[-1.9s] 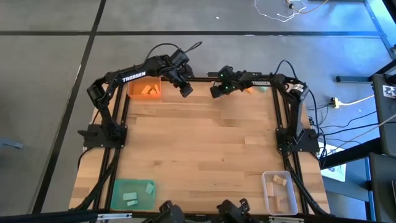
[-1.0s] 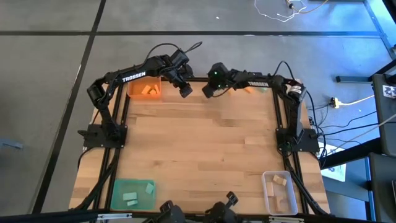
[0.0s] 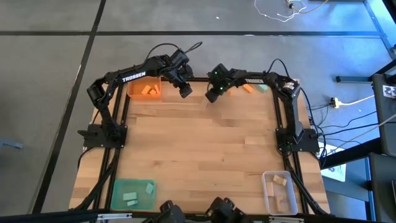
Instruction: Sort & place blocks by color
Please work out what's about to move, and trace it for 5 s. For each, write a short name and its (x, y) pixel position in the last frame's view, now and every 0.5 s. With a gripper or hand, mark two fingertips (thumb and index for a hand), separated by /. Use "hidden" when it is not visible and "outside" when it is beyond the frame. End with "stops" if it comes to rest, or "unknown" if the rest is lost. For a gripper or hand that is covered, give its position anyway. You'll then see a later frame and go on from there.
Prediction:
long wooden block: (206, 105) (204, 109) (203, 113) stops
robot's left gripper: (189, 88)/(191, 92) (188, 88)/(190, 92) (184, 91)/(187, 95) (183, 99)/(185, 103) (183, 102)/(186, 106) (180, 103)/(183, 108) (177, 102)/(180, 106) (176, 100)/(179, 104) (184, 100)/(187, 103) (191, 101)/(196, 104) (192, 104)/(197, 107)
robot's right gripper: (209, 97)/(209, 97) (205, 106)/(205, 106) (215, 111)/(215, 111) (228, 116)/(228, 116) (227, 116)/(227, 115) (217, 112)/(216, 107) (205, 107)/(203, 101) (206, 107)/(204, 101) (215, 105)/(213, 100) (228, 108)/(226, 103) (225, 107)/(223, 102)

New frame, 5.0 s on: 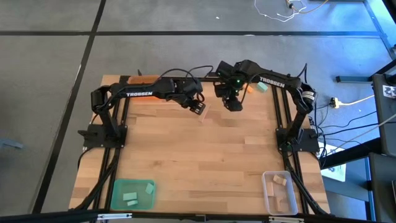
long wooden block: (203, 113) (203, 113) (203, 113) (203, 113) hidden hidden hidden hidden hidden (199, 99) (204, 101)
robot's left gripper: (192, 104)/(197, 107) (191, 107)/(196, 109) (189, 107)/(195, 115) (193, 107)/(199, 115) (198, 112)/(204, 118) (198, 113)/(205, 119) (199, 117)/(203, 121) (197, 116)/(199, 119) (193, 103)/(195, 107) (192, 104)/(192, 107) (196, 106)/(195, 109)
robot's right gripper: (225, 107)/(223, 102) (217, 102)/(215, 96) (212, 98)/(211, 93) (213, 100)/(211, 94) (220, 102)/(218, 96) (222, 100)/(219, 94) (222, 100)/(219, 94) (222, 100)/(219, 94) (222, 102)/(219, 95) (217, 101)/(213, 95) (216, 102)/(213, 96)

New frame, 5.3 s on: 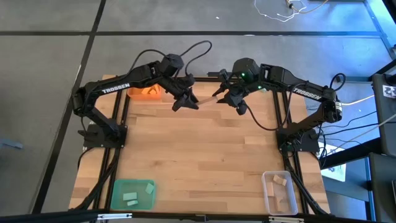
long wooden block: (207, 101) (207, 100) (207, 102) (207, 102) (207, 102) (211, 100) (215, 98) hidden hidden hidden hidden
robot's left gripper: (199, 104)/(199, 107) (200, 103)/(200, 107) (200, 104)/(200, 108) (200, 104)/(199, 108) (200, 104)/(199, 107) (199, 98)/(199, 105) (196, 90)/(197, 97) stops
robot's right gripper: (216, 103)/(213, 96) (213, 105)/(209, 99) (208, 107)/(204, 101) (207, 107)/(204, 102) (206, 104)/(204, 101) (207, 103)/(206, 100) (223, 106)/(222, 103) (254, 142)/(254, 139) (286, 174)/(286, 171) (279, 186)/(279, 184) (280, 185)/(281, 181)

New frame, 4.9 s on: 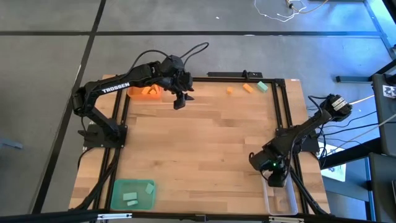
robot's left gripper: (194, 91)/(194, 99) (194, 91)/(194, 99) (194, 91)/(194, 99) (193, 91)/(194, 98) (194, 84)/(196, 90) stops
robot's right gripper: (281, 184)/(282, 181) (283, 190)/(284, 187) (274, 181)/(275, 177) (248, 129)/(252, 126) (238, 85)/(242, 83) (230, 81)/(232, 78) (227, 83)/(228, 82) (226, 89)/(230, 83) stops

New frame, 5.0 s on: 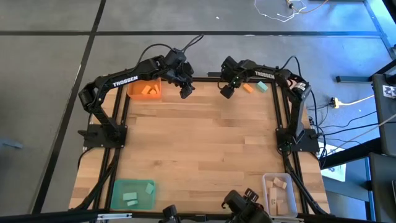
robot's left gripper: (193, 82)/(195, 88) (193, 82)/(195, 88) (191, 84)/(194, 90) (188, 85)/(188, 92) (201, 88)/(199, 96) (207, 90)/(204, 98) (207, 91)/(204, 99) (208, 94)/(205, 100) (205, 93)/(203, 99) (184, 76)/(184, 81) (148, 78)/(152, 81)
robot's right gripper: (227, 91)/(232, 86) (227, 94)/(231, 89) (226, 94)/(228, 91) (219, 97)/(220, 94) (212, 97)/(211, 95) (208, 100)/(206, 98) (206, 99)/(203, 97) (204, 100)/(202, 97) (206, 99)/(202, 95) (215, 84)/(215, 78) (223, 73)/(225, 65)

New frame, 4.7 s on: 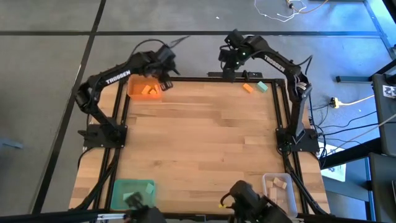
human hand: outside outside outside outside outside outside outside outside (225, 220)/(231, 216) (228, 212)/(235, 208) (230, 211)/(236, 206)
robot's left gripper: (165, 72)/(167, 76) (145, 86)/(148, 88) (141, 83)/(145, 85) (140, 82)/(148, 85) (153, 81)/(160, 83) (165, 74)/(171, 77) (169, 75)/(175, 79) stops
robot's right gripper: (221, 77)/(223, 70) (223, 71)/(225, 63) (223, 70)/(225, 62) (223, 71)/(226, 64) (235, 71)/(243, 68) (243, 80)/(251, 79) (239, 80)/(247, 81) (231, 77)/(238, 82) (239, 78)/(244, 85) (245, 82)/(250, 89) (246, 85)/(250, 92)

